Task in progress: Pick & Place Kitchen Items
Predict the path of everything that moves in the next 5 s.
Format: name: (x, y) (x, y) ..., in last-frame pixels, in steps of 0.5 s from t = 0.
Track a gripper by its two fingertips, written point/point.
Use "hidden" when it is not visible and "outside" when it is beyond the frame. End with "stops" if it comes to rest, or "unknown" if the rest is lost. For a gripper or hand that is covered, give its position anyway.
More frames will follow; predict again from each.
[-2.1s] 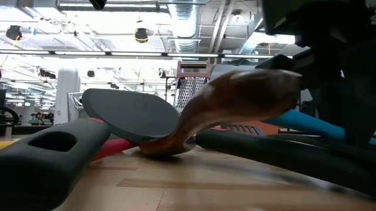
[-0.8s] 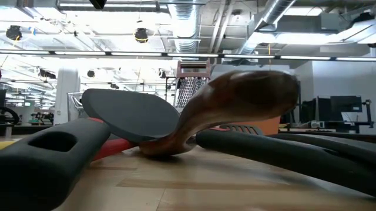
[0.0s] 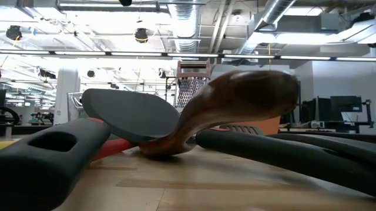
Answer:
blue plastic spoon: hidden hidden hidden hidden (214, 13) hidden hidden (254, 18) stops
robot's right gripper: outside outside outside outside (200, 8)/(200, 9) (220, 8)/(219, 9) outside outside/(247, 1) (241, 0)/(241, 2) stops

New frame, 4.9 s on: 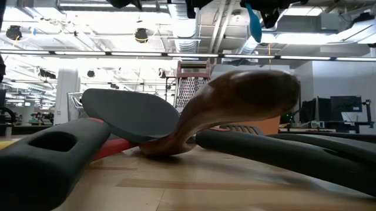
blue plastic spoon: (252, 16) (252, 16) (251, 16) (250, 17) (246, 20) (218, 32) (194, 64) (188, 82) (187, 87) (185, 93) (184, 104)
robot's left gripper: outside outside outside outside outside (223, 6)/(224, 5) (205, 46)/(206, 46) (201, 73)/(202, 73) (196, 80)/(197, 80) (195, 86)/(195, 86) (199, 96)/(202, 96)
robot's right gripper: (241, 1)/(240, 3) (241, 1)/(240, 3) (240, 2)/(240, 3) (241, 1)/(240, 5) outside/(240, 7) outside/(260, 6) outside/(261, 7) (258, 3)/(257, 13) stops

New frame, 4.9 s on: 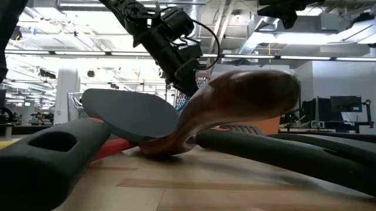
robot's left gripper: (199, 97)/(201, 97) (200, 68)/(206, 65) outside outside outside outside outside outside outside outside outside
robot's right gripper: (258, 4)/(257, 13) (258, 4)/(257, 13) (258, 4)/(257, 12) (258, 4)/(257, 11) (257, 6)/(256, 11) (249, 1)/(249, 1) (230, 7)/(230, 7) (223, 8)/(223, 8) (225, 23)/(225, 23) (256, 29)/(256, 29) (274, 9)/(274, 9)

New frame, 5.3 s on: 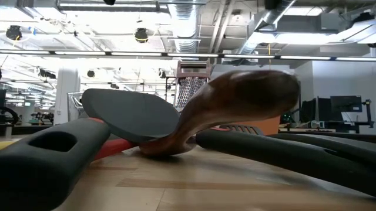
black slotted spatula: (295, 140) (295, 140) (295, 140) (294, 140) (292, 141) (291, 141) hidden hidden hidden hidden (203, 7)
robot's right gripper: (272, 17)/(272, 17) (304, 67)/(319, 68) (292, 105)/(321, 107) (293, 143)/(323, 144) (301, 169)/(325, 170) (309, 153)/(327, 153) (294, 35)/(309, 38) outside outside outside outside

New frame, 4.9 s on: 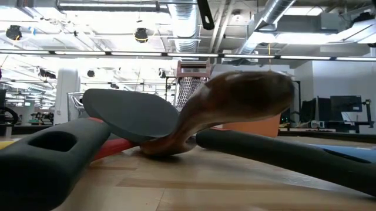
black slotted spatula: (203, 7) (201, 9) (200, 9) (200, 10) (200, 10) (194, 12) (184, 15) (169, 19) (139, 30) (134, 48) (132, 68)
robot's left gripper: outside outside outside outside outside outside outside outside (142, 2)/(142, 2) (138, 40)/(138, 40) (143, 70)/(143, 70)
robot's right gripper: outside outside outside outside outside (180, 5)/(193, 5) outside outside outside outside outside

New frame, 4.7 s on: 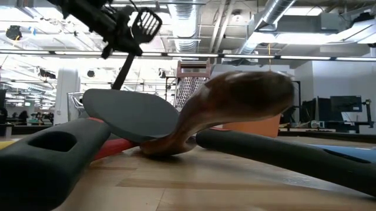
black slotted spatula: (132, 55) (133, 77) (129, 93) hidden hidden hidden hidden hidden hidden hidden hidden
robot's left gripper: (142, 53)/(142, 53) (142, 79)/(142, 79) (141, 94)/(141, 94) (137, 100)/(139, 99) (134, 102)/(140, 99) (138, 74)/(140, 71) (129, 4)/(129, 4) outside outside outside outside

